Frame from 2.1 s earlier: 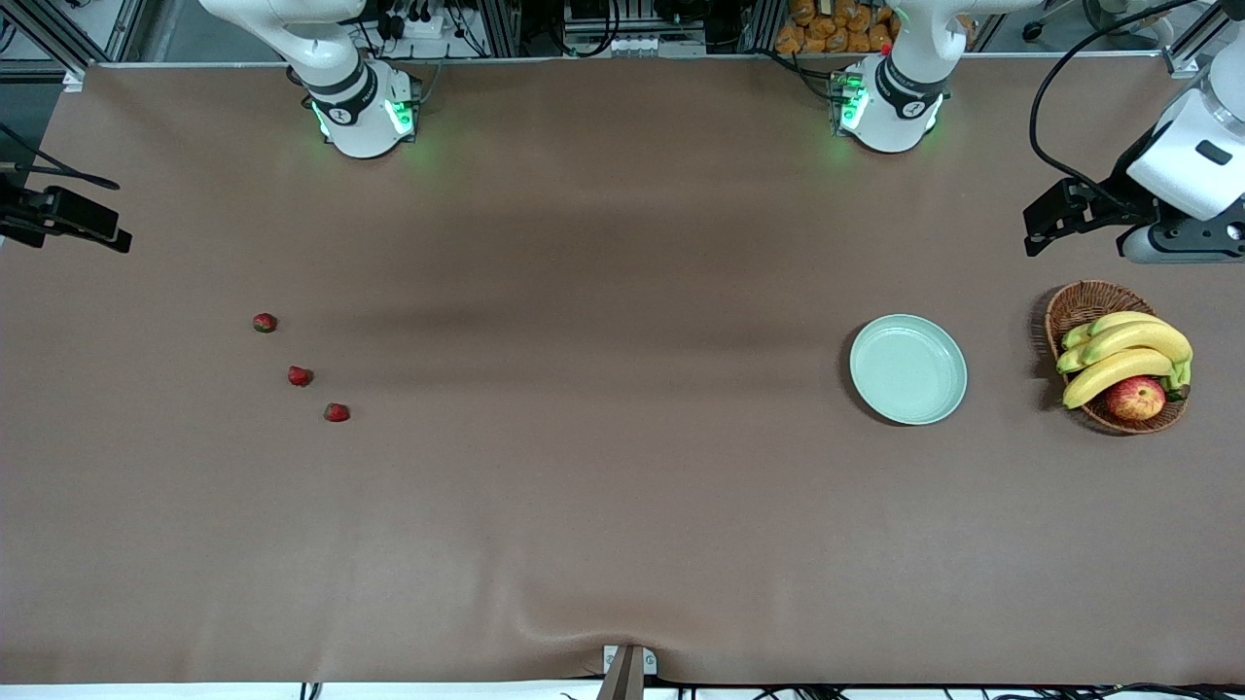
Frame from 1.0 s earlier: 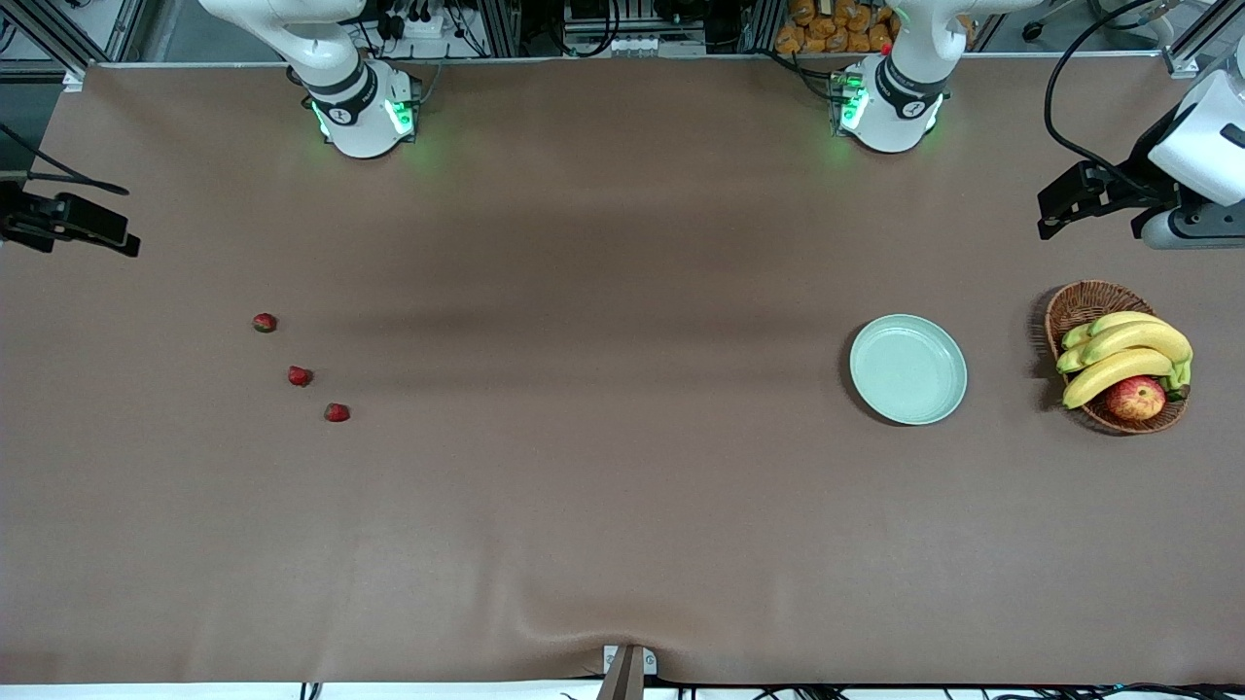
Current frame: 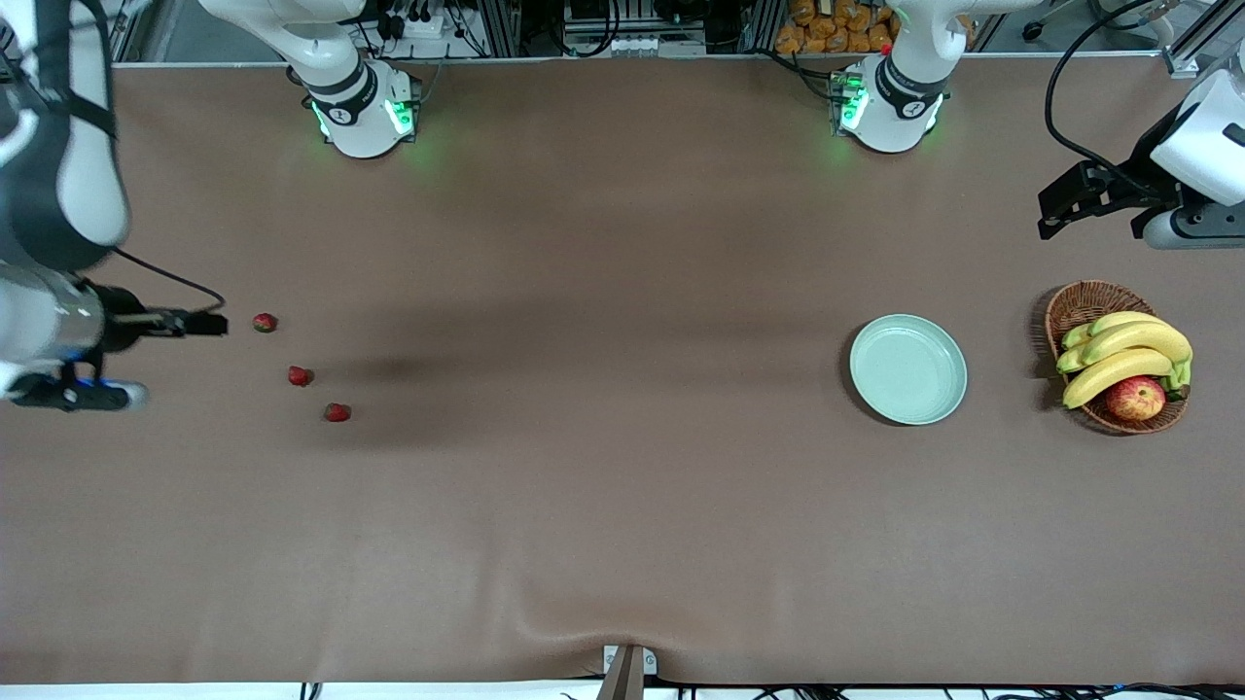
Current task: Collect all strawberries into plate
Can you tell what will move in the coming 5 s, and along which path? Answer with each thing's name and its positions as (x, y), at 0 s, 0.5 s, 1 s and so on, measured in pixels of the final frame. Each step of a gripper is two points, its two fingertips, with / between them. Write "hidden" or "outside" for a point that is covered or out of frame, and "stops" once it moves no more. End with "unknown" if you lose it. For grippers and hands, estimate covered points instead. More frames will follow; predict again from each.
red strawberry: (337, 412) (337, 412) (337, 412) (342, 420) (348, 430) (355, 440) (497, 409) (621, 362) (681, 355) (689, 371) (691, 375)
robot's left gripper: (1044, 234)/(1129, 232) (1043, 234)/(1127, 232) (1042, 235)/(1126, 233) (1041, 235)/(1125, 233) (1040, 236)/(1124, 234) (1039, 236)/(1123, 234) (1037, 236)/(1121, 234) (1036, 236)/(1119, 234) (1035, 236)/(1118, 235) (1030, 236)/(1113, 235) (993, 244)/(1074, 247)
robot's right gripper: (158, 322)/(222, 324) (245, 385)/(299, 387) (290, 414)/(342, 413) (300, 417)/(348, 416) (322, 411)/(348, 410) (333, 435)/(352, 433) (498, 409)/(515, 407) (620, 354)/(637, 349) (678, 352)/(695, 347) (671, 358)/(703, 348) (604, 397)/(650, 390)

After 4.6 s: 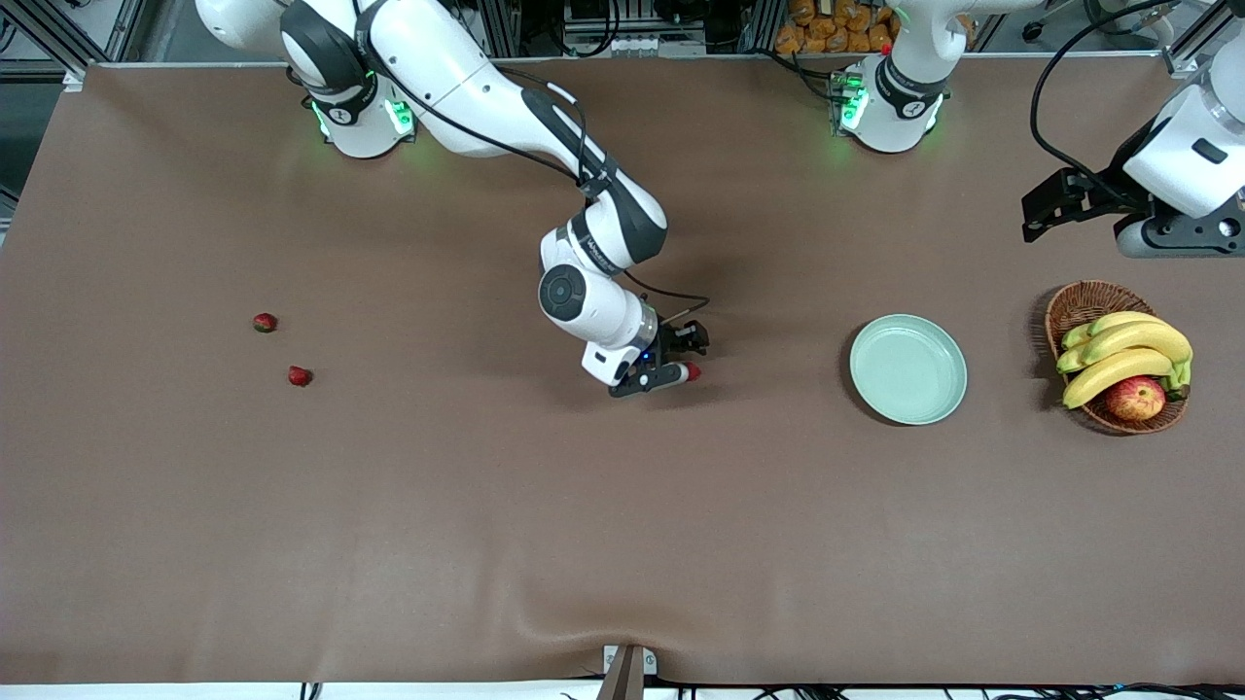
robot's left gripper: (1027, 237)/(1110, 236) (982, 247)/(1062, 251) (860, 278)/(932, 277) (735, 331)/(798, 319) (676, 371)/(727, 352) (666, 381)/(711, 360) (674, 374)/(705, 360) (686, 381)/(710, 370) (696, 388)/(712, 381) (793, 407)/(810, 399) (888, 396)/(907, 391)
robot's right gripper: (667, 362)/(702, 352) (583, 401)/(629, 396) (429, 387)/(476, 390) (297, 379)/(348, 382) (262, 380)/(311, 383) (273, 381)/(313, 383) (279, 374)/(307, 374) (286, 377)/(303, 377) (368, 399)/(385, 400) (508, 377)/(522, 380) (631, 363)/(646, 365)

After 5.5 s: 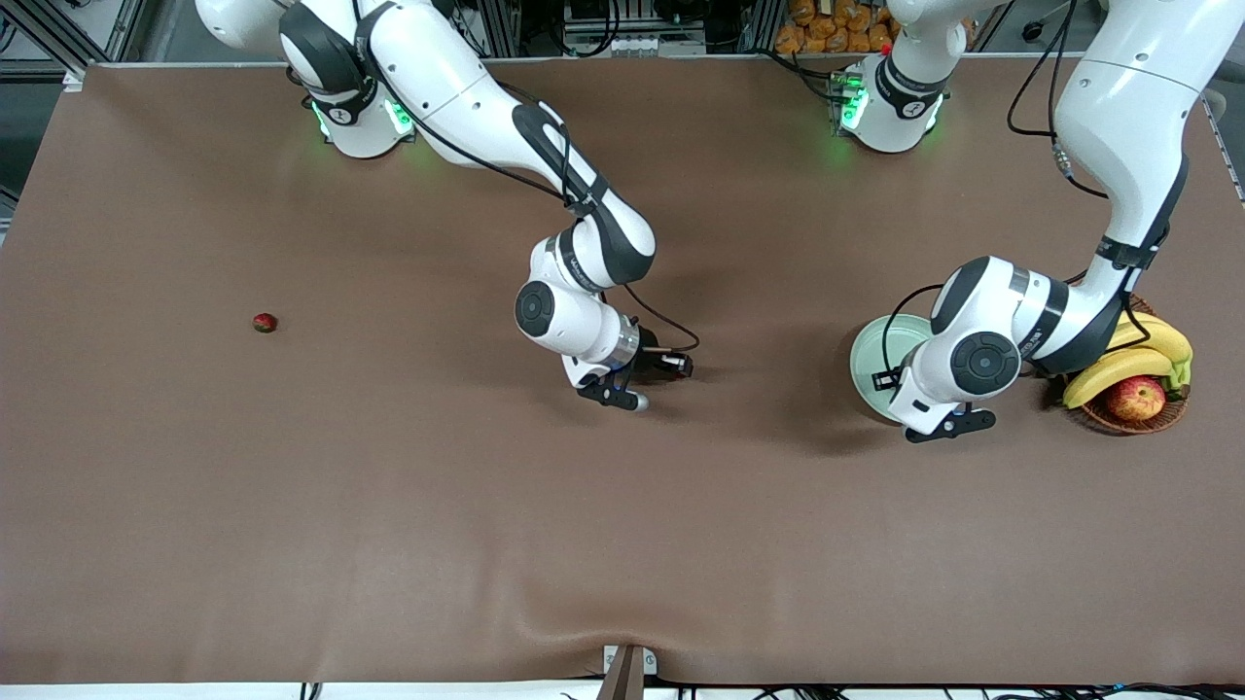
red strawberry: (265, 323) (265, 323) hidden hidden (265, 323) (265, 323) (268, 327) (274, 334) hidden hidden (706, 379)
robot's left gripper: (891, 378)/(918, 372) (855, 388)/(910, 374) (750, 369)/(804, 354) (677, 379)/(724, 359) (660, 380)/(699, 362) (675, 381)/(690, 374) (681, 385)/(695, 378) (766, 397)/(782, 389) (863, 386)/(880, 381) (874, 380)/(909, 371) (820, 377)/(874, 362)
robot's right gripper: (674, 367)/(690, 370) (612, 394)/(650, 411) (436, 388)/(474, 408) (260, 369)/(305, 375) (224, 339)/(273, 341) (242, 321)/(283, 321) (250, 317)/(268, 317) (306, 350)/(322, 348) (525, 340)/(540, 340) (644, 349)/(658, 352) (685, 361)/(701, 366)

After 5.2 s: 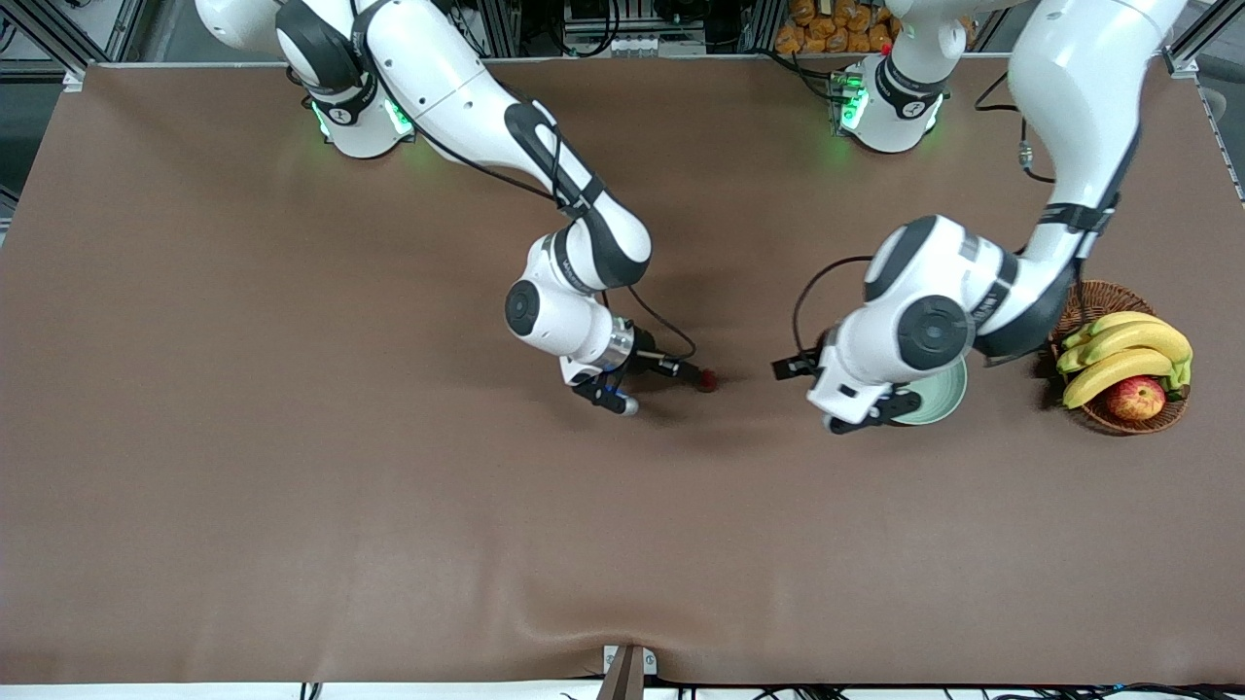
red strawberry: (706, 379) hidden hidden hidden hidden hidden hidden (891, 397) stops
robot's left gripper: (788, 369)/(842, 352) (727, 371)/(777, 352) (693, 380)/(742, 366) (692, 376)/(732, 368) (706, 382)/(733, 376) (723, 390)/(739, 387) (839, 385)/(857, 383) (886, 376)/(920, 373) (893, 374)/(954, 369) (919, 349)/(993, 342) (929, 304)/(1011, 293)
robot's right gripper: (672, 366)/(698, 376) (576, 386)/(610, 408) (377, 395)/(419, 413) (176, 383)/(232, 393) (78, 295)/(151, 298) (66, 277)/(140, 278) (53, 245)/(128, 247) (34, 240)/(113, 244) (42, 243)/(121, 245) (62, 246)/(140, 245) (72, 247)/(147, 244)

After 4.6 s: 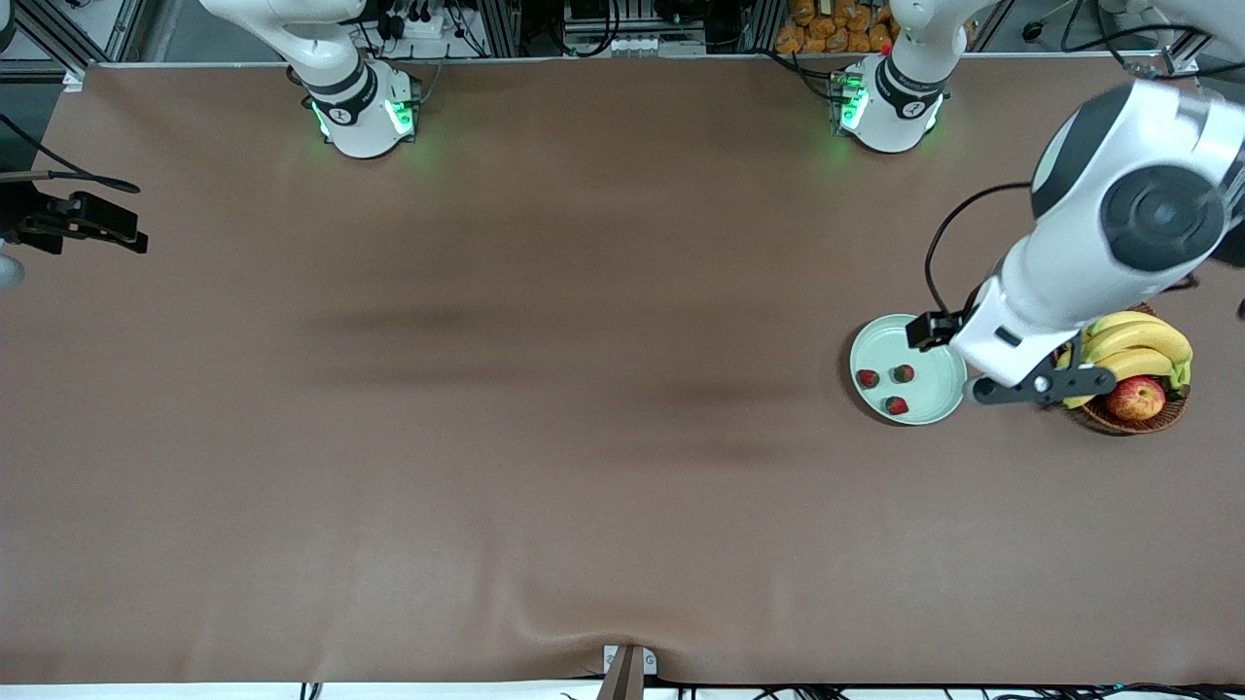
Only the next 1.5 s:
robot's left gripper: (924, 344)/(999, 336) (933, 299)/(1015, 287) (1015, 283)/(1097, 274) (1045, 241)/(1127, 236)

